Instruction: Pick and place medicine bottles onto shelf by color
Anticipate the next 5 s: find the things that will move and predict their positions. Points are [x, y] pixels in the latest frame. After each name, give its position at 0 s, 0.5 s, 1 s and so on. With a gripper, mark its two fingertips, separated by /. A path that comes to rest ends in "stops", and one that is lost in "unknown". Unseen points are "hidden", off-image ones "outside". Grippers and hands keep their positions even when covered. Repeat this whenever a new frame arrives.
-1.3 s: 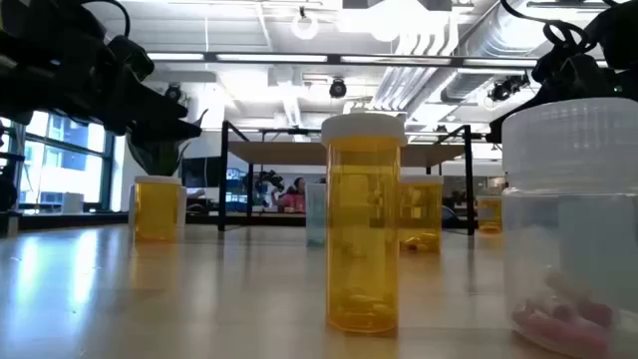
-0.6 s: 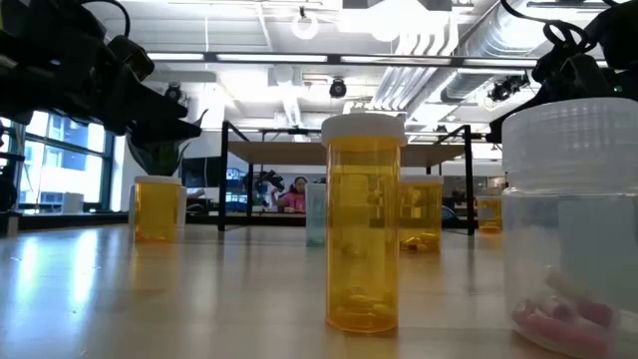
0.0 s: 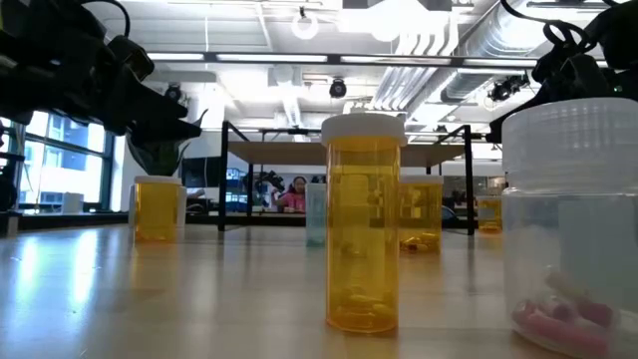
robot's left gripper: [200, 132]/[188, 115] [200, 132]/[188, 115] [200, 132]/[188, 115] [200, 132]/[188, 115] [200, 132]/[188, 115] [201, 131]/[188, 114] [201, 134]/[192, 115] [204, 123]/[195, 104] [164, 112]/[155, 90] [129, 123]/[118, 98] [120, 168]/[104, 152]

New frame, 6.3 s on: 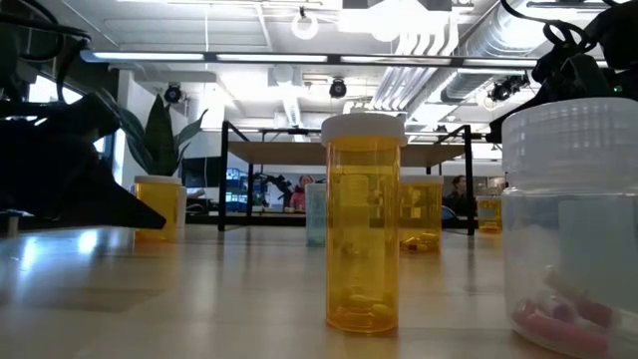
small amber pill bottle with white cap: [157, 209] [157, 209] [175, 189] [220, 137] [265, 86] [274, 95] [274, 119] [272, 123] [274, 121] [283, 124] [281, 136]
robot's left gripper: [160, 221]/[166, 224] [167, 220]/[173, 221] [169, 219]/[173, 219] [202, 182]/[210, 180] [270, 97]/[284, 93] [281, 89]/[296, 85] [272, 129]/[287, 126] [264, 136]/[279, 135] [271, 120]/[285, 119] [284, 138]/[299, 138] [276, 144]/[292, 144]

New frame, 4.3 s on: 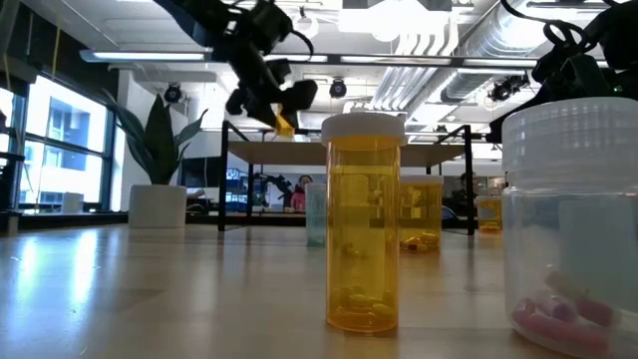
small amber pill bottle with white cap: [284, 117] [281, 135] [281, 137] [281, 138] [281, 138] [281, 138] [281, 138] [278, 138] stops
robot's left gripper: [280, 128]/[295, 128] [277, 143]/[292, 144] [274, 145]/[292, 146] [271, 135]/[292, 135] [273, 112]/[294, 109] [296, 105]/[317, 101] [297, 122]/[319, 121] [290, 125]/[311, 124] [292, 115]/[312, 114] [270, 73]/[288, 72] [250, 99]/[268, 89]

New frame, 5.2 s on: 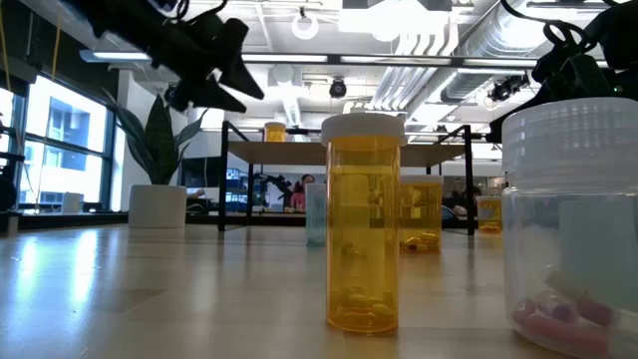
light blue pill bottle: [318, 214] [318, 214] [318, 214] [318, 214] [318, 214] [318, 214] [318, 214] [317, 214] [315, 214] [315, 214] [315, 201]
robot's left gripper: [246, 110]/[262, 99] [234, 126]/[248, 115] [240, 122]/[249, 110] [242, 116]/[251, 104] [241, 104]/[249, 91] stops
robot's right gripper: [489, 130]/[485, 141] [488, 127]/[484, 139] [482, 62]/[476, 81] [467, 22]/[462, 42] [415, 39]/[410, 56] [367, 70]/[358, 85] [323, 116]/[313, 126] [320, 170]/[310, 177] [321, 180]/[309, 187] [317, 187]/[306, 192] [313, 194]/[307, 197]

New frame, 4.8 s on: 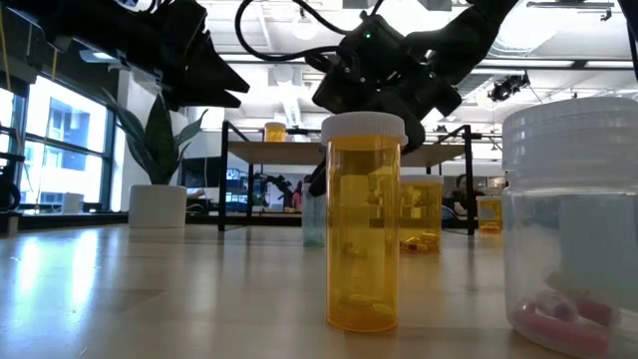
light blue pill bottle: [315, 214] [315, 180] [335, 125] [378, 85] [412, 115] [413, 130] [414, 139] stops
robot's left gripper: [241, 104]/[249, 91] [241, 104]/[249, 91] [240, 105]/[248, 92] [240, 105]/[248, 92] [240, 105]/[248, 92] [240, 105]/[248, 92] [240, 105]/[248, 92] [240, 105]/[248, 92] [242, 104]/[248, 90] [261, 99]/[265, 77] [285, 123]/[288, 100]
robot's right gripper: [313, 192]/[304, 196] [313, 192]/[308, 194] [326, 94]/[325, 97] [384, 59]/[388, 61] [407, 107]/[412, 109] [406, 131]/[412, 133] [408, 133]/[414, 135] [405, 122]/[416, 125] [409, 88]/[418, 95] [404, 75]/[411, 84] [400, 69]/[407, 79]

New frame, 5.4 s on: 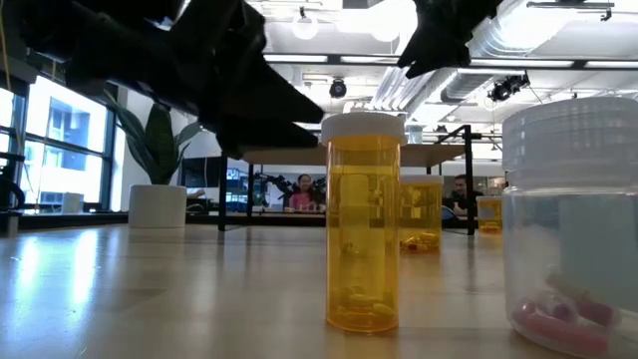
small clear white pill bottle: [355, 216] [355, 216] [355, 216] [355, 216] [355, 216] [355, 216] [342, 166] [326, 103] [317, 78] [316, 112] [315, 133]
robot's left gripper: [318, 141]/[324, 120] [350, 154]/[357, 137] [351, 167]/[358, 155] [350, 191]/[357, 184] [351, 190]/[357, 184] [352, 189]/[355, 185] [349, 165]/[351, 159] [326, 75]/[330, 72] [312, 72]/[319, 70] [316, 113]/[323, 111] [313, 114]/[321, 111]
robot's right gripper: [399, 67]/[406, 78] [400, 68]/[407, 79] [400, 69]/[408, 79] [400, 69]/[408, 79] [400, 69]/[408, 79] [400, 69]/[408, 79] [399, 65]/[407, 75] [394, 43]/[401, 54] stops

